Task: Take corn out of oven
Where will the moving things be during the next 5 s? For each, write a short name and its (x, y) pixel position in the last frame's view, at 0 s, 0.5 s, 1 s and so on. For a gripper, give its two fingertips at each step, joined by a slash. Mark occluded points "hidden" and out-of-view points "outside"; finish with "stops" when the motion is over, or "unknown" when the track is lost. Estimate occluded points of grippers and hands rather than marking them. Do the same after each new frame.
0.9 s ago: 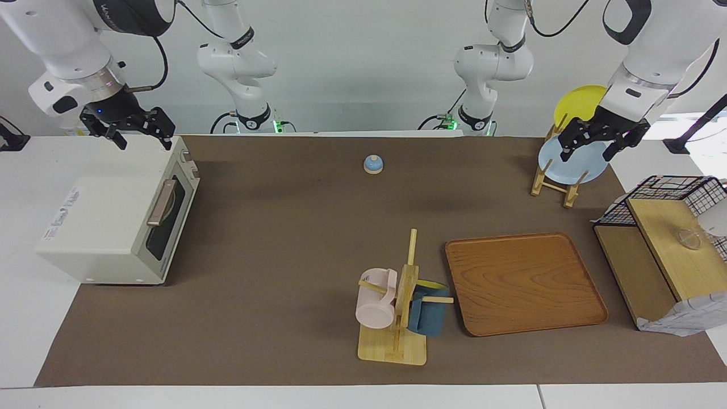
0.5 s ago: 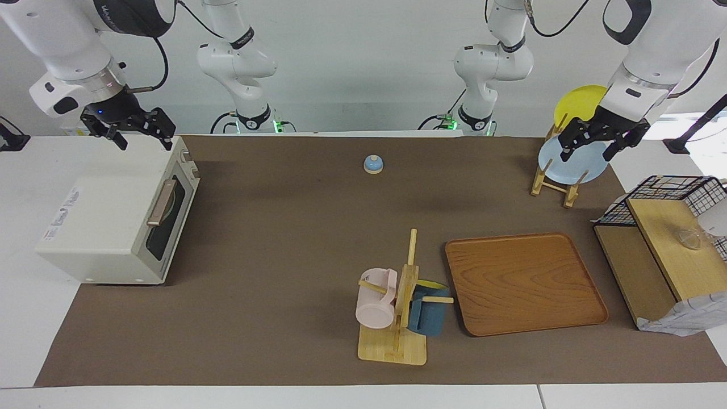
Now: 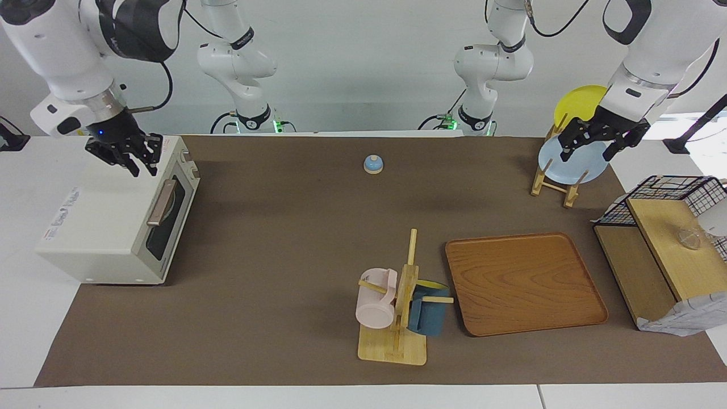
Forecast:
toaster oven door: (169, 216) (169, 216) (171, 216) (185, 221) (202, 231) stops
yellow corn cob: hidden hidden hidden (160, 210) (172, 211) (180, 213) (182, 214) (184, 216) (214, 210) (309, 210) (363, 222)
light green plate: hidden hidden hidden (153, 208) (163, 211) (171, 212) (176, 213) (182, 216) (215, 214) (312, 215) (366, 223)
robot's right gripper: (135, 171)/(155, 170) (157, 202)/(157, 202) (163, 208)/(163, 208) (206, 228)/(206, 228) (229, 251)/(229, 251) (241, 245)/(248, 245) (195, 212)/(219, 217) (198, 219)/(212, 222) (240, 210)/(241, 210) (374, 215)/(375, 215) (379, 223)/(394, 229)

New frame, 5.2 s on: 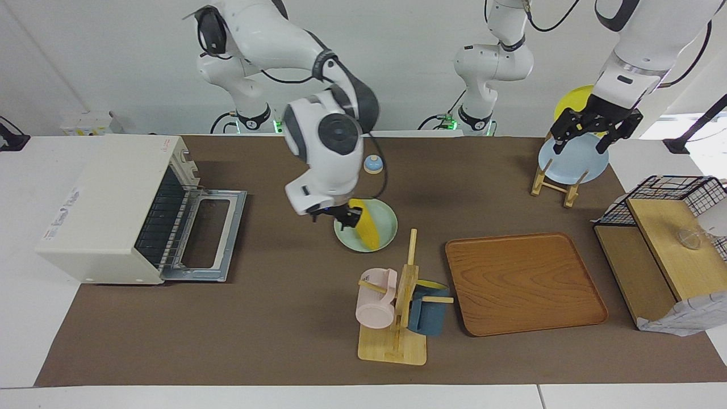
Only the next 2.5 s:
toaster oven door: (206, 235) (206, 235) (206, 235) (201, 232) (180, 221) (170, 216)
yellow corn cob: (362, 224) (362, 224) (365, 226) (386, 228) (480, 259) (516, 282)
robot's left gripper: (560, 151)/(600, 150) (396, 197)/(427, 192) (351, 231)/(378, 224) (373, 236)/(389, 230) (497, 272)/(516, 270) (524, 274)/(561, 272)
robot's right gripper: (315, 220)/(340, 228) (252, 233)/(253, 233) (238, 239)/(239, 239) (233, 233)/(233, 233) (187, 209)/(188, 209) (174, 191)/(188, 191)

